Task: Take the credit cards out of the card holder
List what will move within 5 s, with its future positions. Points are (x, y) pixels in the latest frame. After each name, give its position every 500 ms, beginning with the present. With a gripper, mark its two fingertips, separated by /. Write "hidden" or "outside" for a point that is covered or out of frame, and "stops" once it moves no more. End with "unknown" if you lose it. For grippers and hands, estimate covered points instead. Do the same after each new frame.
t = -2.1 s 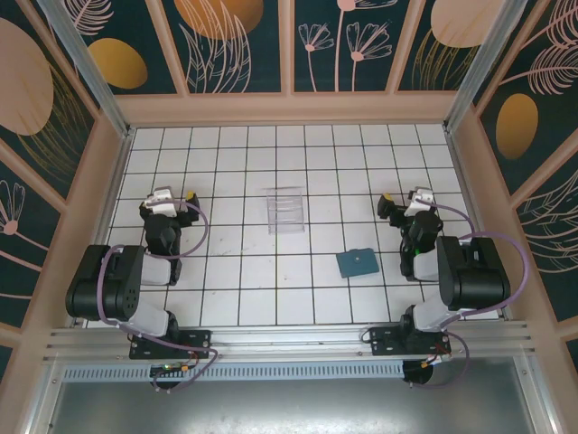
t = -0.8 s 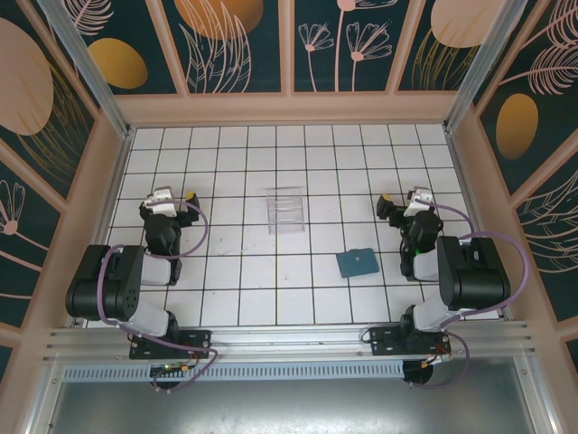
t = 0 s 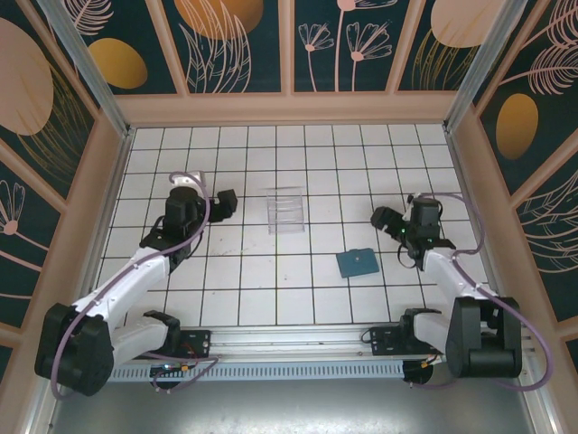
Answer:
blue card holder: (358, 263) (358, 263) (324, 267) (318, 269) (318, 269) (318, 269) (316, 269) (314, 263) (316, 237) (320, 205) (311, 198)
robot's left gripper: (201, 196)/(229, 192) (230, 215)/(256, 215) (233, 222)/(258, 222) (255, 236)/(277, 239) (284, 256)/(302, 258) (296, 263)/(308, 263) (301, 268)/(309, 267) (300, 266)/(308, 266) (307, 216)/(318, 219) (295, 192)/(307, 208) (306, 210)/(310, 227)
robot's right gripper: (378, 215)/(400, 226) (353, 242)/(374, 255) (310, 242)/(333, 248) (301, 238)/(325, 244) (328, 264)/(346, 274) (325, 264)/(337, 271) (320, 261)/(330, 268) (321, 260)/(324, 262) (325, 234)/(327, 235) (332, 200)/(333, 200) (326, 195)/(326, 194)

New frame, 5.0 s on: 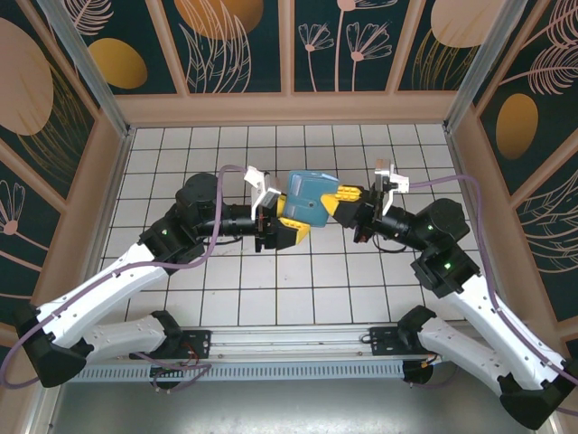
blue card holder: (311, 198) (302, 205) (301, 219) (301, 219) (305, 206) (312, 190) stops
robot's left gripper: (307, 211)/(310, 227) (305, 222)/(306, 227) (304, 237)/(303, 243) (302, 238)/(301, 245) (275, 188)/(288, 212) (288, 184)/(300, 199) (300, 181)/(312, 196) (301, 182)/(312, 194) (300, 182)/(312, 196) (295, 181)/(311, 197) (294, 180)/(306, 191)
robot's right gripper: (325, 196)/(325, 194) (317, 203)/(317, 201) (307, 214)/(306, 197) (296, 213)/(296, 208) (308, 189)/(310, 185) (311, 174)/(315, 174) stops

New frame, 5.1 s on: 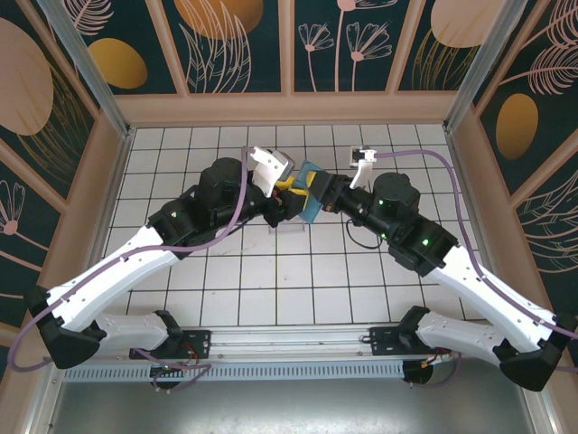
blue card holder: (309, 192) (309, 194) (314, 200) (319, 220) (319, 234) (317, 239) (315, 244) (311, 243) stops
robot's left gripper: (293, 180)/(305, 191) (268, 167)/(283, 175) (262, 166)/(279, 177) (285, 181)/(293, 210) (301, 207)/(296, 236) (309, 218)/(304, 237) (310, 216)/(301, 243) (306, 226)/(299, 248) (301, 229)/(298, 243) (296, 228)/(294, 242) (294, 232)/(292, 241)
robot's right gripper: (310, 175)/(313, 176) (310, 176)/(313, 177) (316, 182)/(319, 180) (313, 210)/(314, 204) (320, 232)/(320, 225) (317, 237)/(316, 229) (312, 240)/(311, 233) (301, 239)/(300, 232) stops

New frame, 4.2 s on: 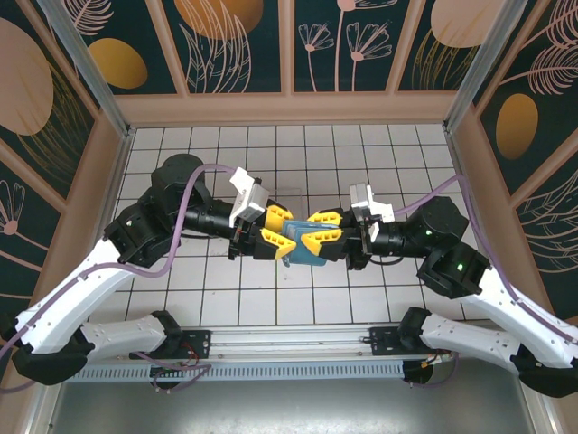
blue card holder: (308, 242) (308, 244) (307, 245) (307, 247) (300, 223) (293, 204) (291, 202) (302, 205) (303, 235) (301, 260) (300, 262)
pale pink credit card: hidden hidden hidden hidden hidden (291, 205) (290, 202) (295, 204) (297, 234) (295, 260) (292, 263)
robot's left gripper: (299, 228)/(296, 243) (295, 230)/(293, 241) (293, 232)/(291, 242) (295, 236)/(293, 244) (294, 217)/(294, 220) (283, 200)/(284, 201) (282, 198)/(282, 198) (285, 200)/(286, 200) (291, 225)/(293, 226) (282, 262)/(288, 263) (260, 259)/(277, 260)
robot's right gripper: (303, 237)/(303, 230) (303, 239)/(303, 232) (303, 240)/(303, 233) (301, 242)/(301, 235) (302, 220)/(309, 200) (311, 195)/(333, 182) (305, 204)/(326, 198) (313, 201)/(317, 201) (317, 223)/(318, 223) (314, 254)/(315, 254) (310, 256)/(311, 256)

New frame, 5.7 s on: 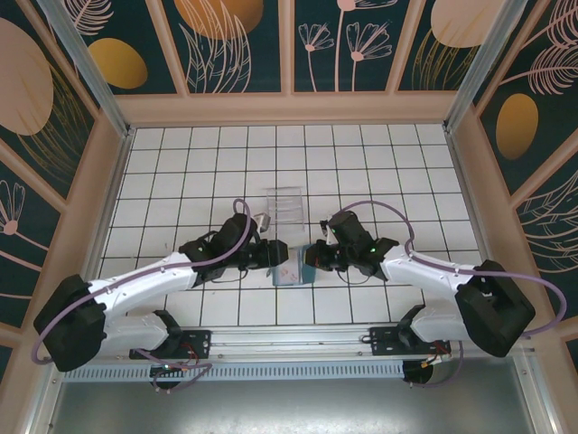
blue card holder: (294, 266) (295, 270) (302, 272) (302, 270) (305, 273) (311, 281) (305, 273) stops
pale pink credit card: (287, 266) (289, 269) (293, 269) (295, 269) (300, 273) (303, 278) (300, 269) (292, 269) stops
robot's left gripper: (277, 255)/(288, 253) (281, 265)/(290, 264) (274, 268)/(279, 267) (277, 270)/(279, 269) (282, 276)/(284, 275) (282, 283)/(287, 282) (281, 268)/(287, 267) (269, 263)/(278, 262) (275, 259)/(286, 257) (274, 266)/(284, 266) (279, 265)/(283, 265)
robot's right gripper: (306, 259)/(306, 259) (307, 264)/(311, 265) (326, 271)/(338, 273) (324, 254)/(336, 256) (303, 253)/(310, 255) (323, 276)/(326, 276) (315, 268)/(317, 268) (310, 263)/(312, 263) (304, 259)/(312, 261) (303, 265)/(309, 267) (301, 271)/(305, 272)

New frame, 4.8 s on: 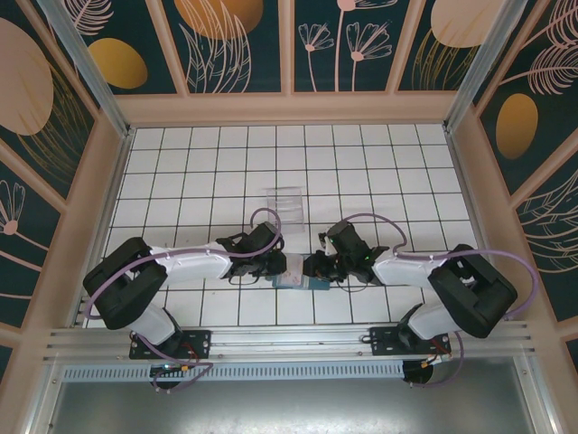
blue card holder: (301, 271) (302, 272) (303, 272) (303, 273) (303, 273) (303, 272) (303, 272) (299, 273) (294, 273) (291, 274) (289, 274)
pale pink credit card: (292, 270) (293, 270) (294, 270) (294, 270) (294, 270) (295, 270) (300, 270) (309, 255) (319, 235) (304, 199) (291, 188)
robot's right gripper: (303, 271)/(307, 272) (301, 271)/(304, 272) (302, 272)/(306, 274) (302, 273)/(304, 274) (301, 272)/(303, 273) (302, 272)/(303, 273) (308, 272)/(308, 272) (316, 271)/(316, 271) (322, 238)/(322, 238) (312, 203)/(312, 203) (298, 192)/(298, 192)

